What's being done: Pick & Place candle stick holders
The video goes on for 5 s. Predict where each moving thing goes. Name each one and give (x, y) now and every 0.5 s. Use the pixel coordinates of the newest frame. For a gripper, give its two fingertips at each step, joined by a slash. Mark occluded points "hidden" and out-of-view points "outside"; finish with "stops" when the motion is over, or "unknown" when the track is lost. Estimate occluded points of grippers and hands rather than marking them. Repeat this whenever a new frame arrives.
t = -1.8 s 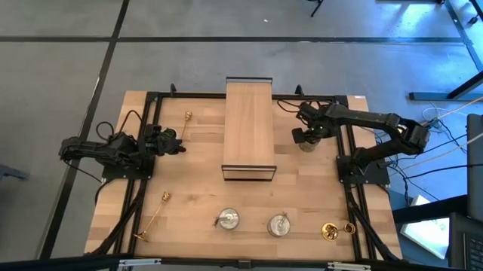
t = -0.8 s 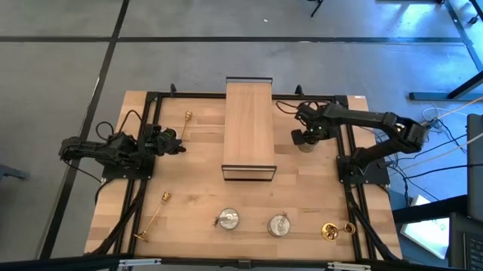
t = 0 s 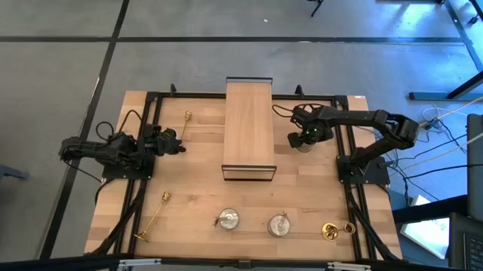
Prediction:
glass jar candle: (305, 142) (305, 134) (305, 126) (299, 119) (275, 118) (266, 129) (262, 123) stops
robot's right gripper: (297, 146)/(313, 142) (301, 148)/(315, 145) (304, 141)/(319, 135) (295, 123)/(309, 115) (272, 129)/(282, 116) (266, 139)/(273, 124) (261, 131)/(270, 117) stops

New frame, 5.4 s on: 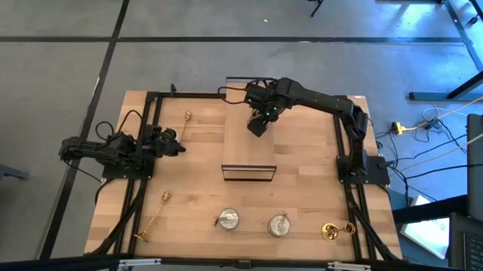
robot's right gripper: (258, 128)/(270, 116) (258, 128)/(272, 119) (257, 130)/(271, 123) (255, 124)/(269, 117) (257, 99)/(262, 98) (254, 101)/(254, 101) (257, 106)/(257, 106) (260, 110)/(260, 110) (260, 114)/(260, 114) (261, 108)/(261, 108) (270, 135)/(270, 135)

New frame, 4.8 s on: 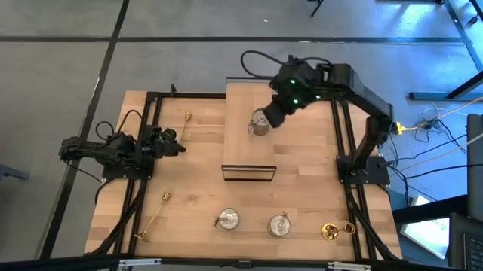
robot's left gripper: (179, 146)/(179, 146) (179, 150)/(179, 150) (186, 149)/(186, 149) (213, 131)/(213, 131) (204, 98)/(204, 98) (215, 102)/(215, 102) (228, 79)/(228, 79) (209, 101)/(209, 101) (192, 111)/(192, 111) (184, 107)/(184, 107) (179, 125)/(182, 126)
robot's right gripper: (265, 115)/(265, 115) (276, 158)/(276, 158) (279, 177)/(279, 177) (295, 189)/(295, 189) (290, 171)/(290, 171) (277, 132)/(277, 132) (286, 139)/(286, 139) (293, 141)/(293, 141) (295, 146)/(295, 146) (297, 153)/(297, 153) (298, 152)/(298, 152)

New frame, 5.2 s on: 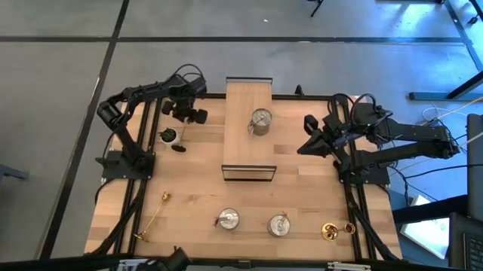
gold candlestick holder: (183, 132) (183, 132) (183, 132) (183, 132) (183, 132) (185, 133) (188, 133) (187, 133) (185, 132) (187, 127) (202, 90)
robot's left gripper: (185, 122)/(190, 123) (185, 125)/(192, 126) (183, 123)/(189, 124) (182, 124)/(190, 126) (183, 126)/(191, 128) (186, 125)/(193, 127) (187, 125)/(194, 126) (189, 125)/(195, 127) (188, 128)/(193, 129) (192, 123)/(192, 123) (200, 70)/(201, 70)

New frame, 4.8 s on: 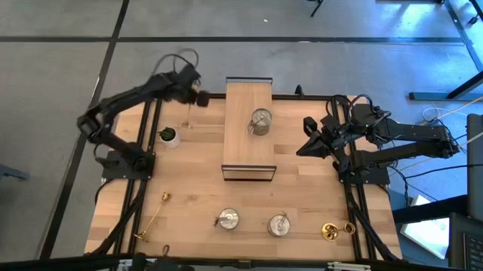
gold candlestick holder: (189, 109) (220, 60) (254, 70) (269, 77) (269, 74) (267, 76) (266, 77) (266, 79) (264, 81) stops
robot's left gripper: (193, 97)/(194, 97) (223, 51)/(224, 52) (258, 64)/(258, 64) (274, 71)/(274, 72) (274, 68)/(274, 68) (271, 70)/(271, 71) (270, 71)/(270, 71) (270, 72)/(271, 73) (270, 75)/(271, 76) stops

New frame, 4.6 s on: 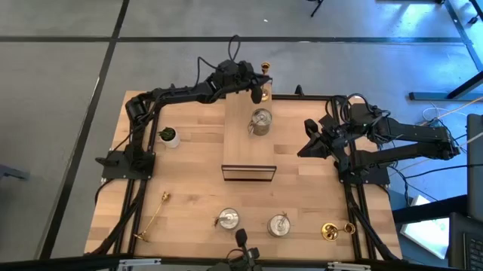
robot's left gripper: (269, 78)/(270, 79) (270, 79)/(270, 80) (269, 78)/(270, 79) (269, 78)/(270, 79) (269, 78)/(270, 79) (269, 79)/(270, 80) (267, 81)/(269, 85) (266, 79)/(270, 85) (259, 74)/(265, 81) (251, 84)/(256, 91) (241, 90)/(245, 97)

